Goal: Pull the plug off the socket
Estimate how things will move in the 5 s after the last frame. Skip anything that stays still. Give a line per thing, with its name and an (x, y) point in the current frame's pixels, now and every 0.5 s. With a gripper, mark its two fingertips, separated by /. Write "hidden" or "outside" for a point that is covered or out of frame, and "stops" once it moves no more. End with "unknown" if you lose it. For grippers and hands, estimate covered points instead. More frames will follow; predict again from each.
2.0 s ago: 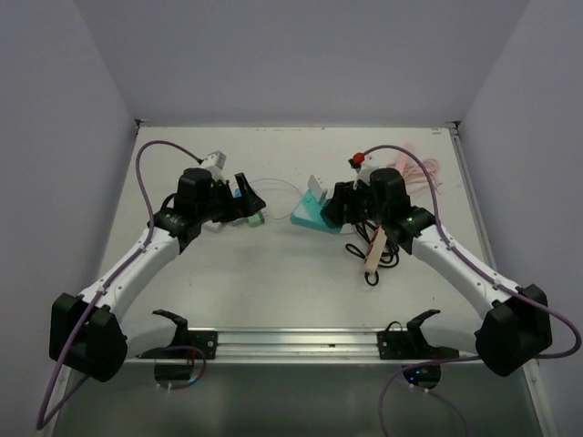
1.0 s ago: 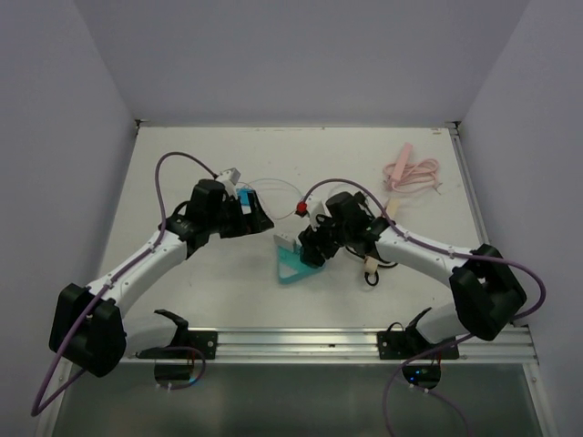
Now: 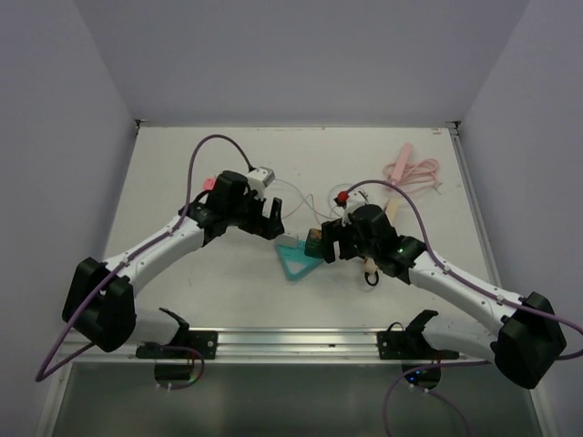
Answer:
teal triangular socket: (299, 259) (299, 259) (301, 260) (302, 256) (303, 252) (309, 248) (315, 244) (320, 242) (323, 240) (327, 225) (370, 222)
white charger plug: (287, 239) hidden hidden hidden (288, 253) (298, 252) (306, 251) (308, 252) (308, 250) (310, 240) (300, 236)
dark green cube plug: (316, 244) (316, 244) (315, 239) (308, 232) (302, 226) (304, 222) (306, 220) (305, 220) (303, 220) (303, 207) (351, 207)
robot's left gripper: (258, 220)/(283, 230) (278, 228)/(294, 248) (290, 239)/(296, 247) (287, 241)/(299, 244) (289, 249)/(294, 250) (301, 248)/(305, 248) (309, 246)/(314, 245) (310, 247)/(314, 245) (311, 246)/(315, 244) (312, 234)/(315, 231) (303, 228)/(306, 225)
robot's right gripper: (318, 249)/(339, 240) (323, 258)/(345, 253) (325, 258)/(347, 253) (323, 260)/(345, 256) (318, 256)/(338, 258) (320, 255)/(338, 260) (320, 248)/(337, 256) (319, 244)/(335, 252) (320, 241)/(325, 244) (323, 226)/(330, 227) (367, 224)/(376, 225)

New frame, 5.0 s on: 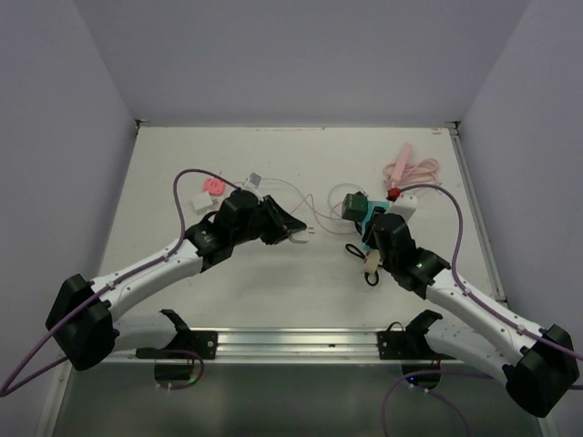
teal triangular socket: (373, 222) (359, 223) (345, 224) (335, 224) (325, 223) (316, 218) (318, 222) (320, 221) (317, 218) (319, 216) (324, 216)
white charger plug: (299, 236) (273, 238) (248, 241) (236, 242) stops
dark green cube plug: (354, 207) (336, 211) (317, 216) (304, 218) (295, 218) (288, 215) (289, 223) (289, 222) (286, 220) (289, 217) (290, 215)
robot's left gripper: (301, 228)/(304, 225) (255, 236)/(258, 233) (237, 238)/(240, 235) (223, 236)/(241, 220) (224, 213)/(244, 199) (268, 202)/(294, 215) (283, 214)/(301, 230) (284, 214)/(299, 228) (281, 210)/(297, 224) (283, 209)/(298, 222) (285, 209)/(301, 221)
robot's right gripper: (368, 224)/(377, 225) (348, 223)/(357, 222) (336, 226)/(344, 223) (332, 229)/(340, 227) (323, 227)/(330, 225) (314, 219)/(322, 216) (315, 226)/(322, 223) (319, 224)/(326, 221) (321, 222)/(328, 219) (320, 219)/(327, 216) (322, 217)/(330, 214)

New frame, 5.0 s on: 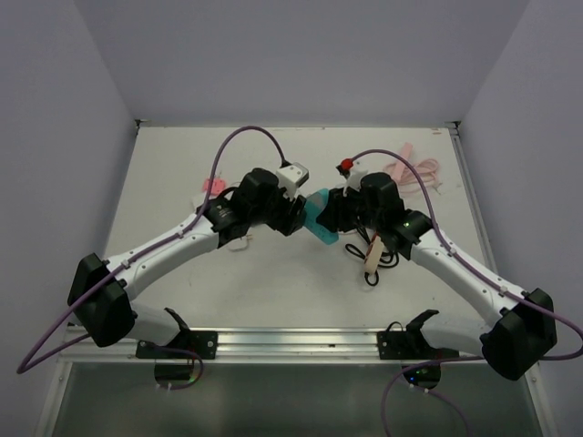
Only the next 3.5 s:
teal triangular socket: (321, 216) (366, 220) (375, 207) (380, 220) (409, 221) stops
dark green cube plug: (291, 216) (268, 207) (246, 225) (225, 231) (217, 230) stops
beige power strip with black cord: (377, 247) (377, 247) (377, 247) (380, 248) (416, 249) stops
robot's left gripper: (286, 210)/(301, 222) (261, 197)/(278, 208) (237, 221)/(256, 226) (214, 227)/(234, 227) (207, 227)/(226, 224) (203, 223)/(231, 217) (181, 189)/(214, 181) (94, 133)/(139, 115)
robot's right gripper: (322, 217)/(330, 214) (364, 220)/(373, 219) (374, 208)/(384, 208) (378, 221)/(386, 223) (405, 218)/(412, 224) (394, 219)/(410, 231) (414, 196)/(440, 216) (460, 145)/(500, 165)

